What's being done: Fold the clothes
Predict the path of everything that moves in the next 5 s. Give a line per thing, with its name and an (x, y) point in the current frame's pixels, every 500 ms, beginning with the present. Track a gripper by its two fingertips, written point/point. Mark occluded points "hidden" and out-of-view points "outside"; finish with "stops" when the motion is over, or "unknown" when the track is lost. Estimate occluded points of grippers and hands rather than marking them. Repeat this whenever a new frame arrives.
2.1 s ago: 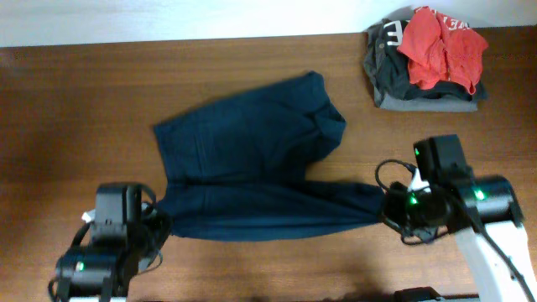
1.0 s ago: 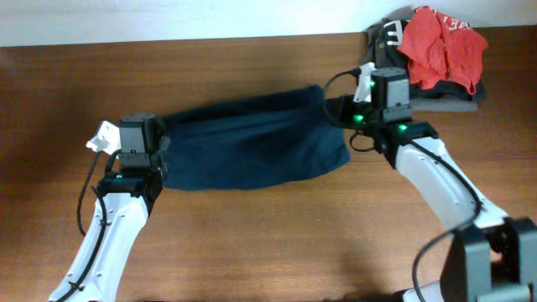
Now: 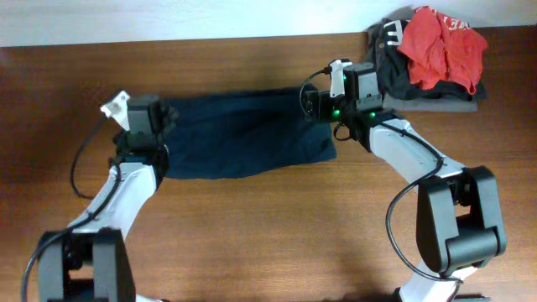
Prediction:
navy blue shorts: (239, 133) (237, 133) (235, 133) (233, 133) (233, 133) (233, 132) (233, 130) (250, 128) (272, 126) stops
robot's left gripper: (132, 129)/(161, 102) (145, 136)/(179, 116) (157, 145)/(173, 137) (128, 143)/(157, 128) (138, 145)/(160, 139) (155, 140)/(161, 139) (161, 126)/(162, 126) (184, 113)/(186, 113) (269, 101)/(271, 102) (273, 103)/(299, 111) (266, 78)/(306, 91)
robot's right gripper: (301, 100)/(334, 96) (303, 111)/(328, 104) (298, 122)/(298, 122) (302, 126)/(302, 126) (302, 125)/(302, 125) (302, 127)/(302, 127) stops

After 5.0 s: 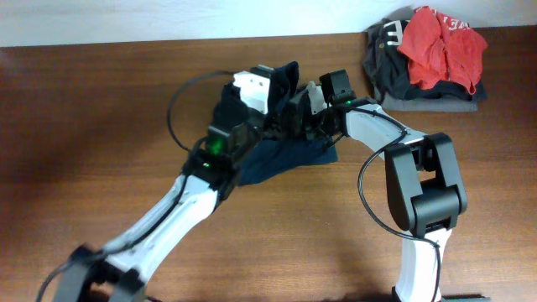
navy blue shorts: (275, 125) (282, 129) (287, 132) (293, 134) (305, 131) (316, 129) (334, 133) (337, 134) (325, 132) (310, 129) (328, 85)
robot's left gripper: (266, 78)/(306, 91) (187, 79)/(233, 80) (154, 93)/(199, 86) (160, 97)/(204, 91) (160, 100)/(204, 93) (161, 104)/(204, 97) (163, 105)/(205, 98) stops
robot's right gripper: (303, 131)/(303, 131) (315, 136)/(315, 136) (337, 102)/(352, 104) (280, 110)/(303, 107) (297, 121)/(297, 121) (325, 131)/(326, 131) (336, 130)/(357, 136) (377, 125)/(401, 137) (359, 129)/(381, 142) (330, 141)/(331, 142) (338, 72)/(338, 73)

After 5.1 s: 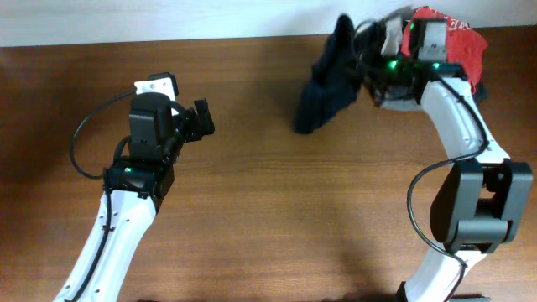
navy blue shorts: (333, 75) (363, 29) (398, 11) (430, 12) (445, 33) (445, 47) stops
robot's left gripper: (162, 109)/(204, 101) (162, 109)/(205, 102) (162, 112)/(203, 104) (155, 107)/(197, 97) (154, 101)/(197, 91) (155, 104)/(197, 95) (155, 105)/(197, 96) (164, 111)/(204, 102) (163, 116)/(202, 107) (163, 130)/(203, 122) (163, 130)/(202, 122)
robot's right gripper: (340, 59)/(340, 59) (376, 4)/(377, 4) outside outside (451, 57)/(451, 70) (438, 94)/(442, 108) outside (443, 35)/(477, 49) (467, 9)/(505, 25) outside (514, 98)/outside

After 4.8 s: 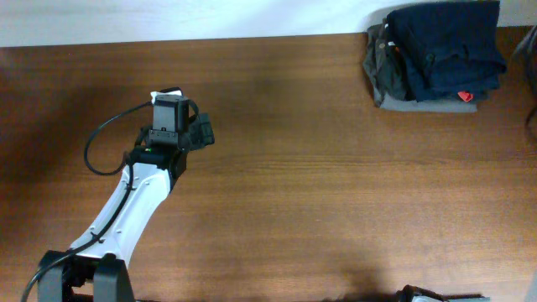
robot's left gripper: (163, 130)/(203, 122) (163, 130)/(202, 122) (163, 130)/(202, 122) (163, 130)/(202, 122) (163, 130)/(202, 122) (161, 137)/(201, 129) (133, 172)/(174, 159) (135, 194)/(176, 185) (135, 196)/(176, 188) (136, 195)/(180, 190) (138, 194)/(182, 191)
robot's right gripper: outside (483, 147)/outside (416, 164)/(466, 168) (397, 177)/(442, 181) (393, 180)/(437, 183) stops

